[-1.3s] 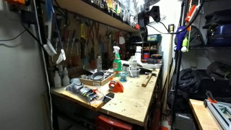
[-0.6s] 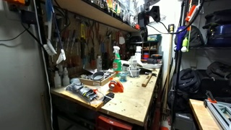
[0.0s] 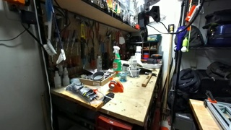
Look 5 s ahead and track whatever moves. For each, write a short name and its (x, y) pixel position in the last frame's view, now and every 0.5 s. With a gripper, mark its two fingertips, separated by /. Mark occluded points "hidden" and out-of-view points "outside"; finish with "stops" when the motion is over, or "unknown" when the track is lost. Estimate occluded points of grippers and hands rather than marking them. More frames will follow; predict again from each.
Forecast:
gripper: (146, 42)/(144, 38) (146, 42)/(144, 38) (143, 43)/(140, 38) (134, 53)/(132, 50) (134, 57)/(131, 55) (131, 60)/(128, 59) (129, 65)/(126, 65) (128, 68)/(125, 68) (126, 69)/(124, 69) (125, 61)/(124, 62) (130, 60)/(129, 61)

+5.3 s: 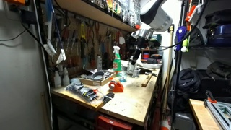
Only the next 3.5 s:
small clear jar with black lid: (131, 68) (130, 70) (123, 74) (119, 76) (115, 74) (115, 75) (114, 76) (113, 77)
gripper: (132, 65)/(133, 66) (132, 66)/(132, 67) (124, 69)/(124, 72) (121, 73)/(120, 76) (117, 68)/(115, 70) (115, 68)/(113, 69) (115, 70)/(112, 71) (114, 73)/(111, 74)

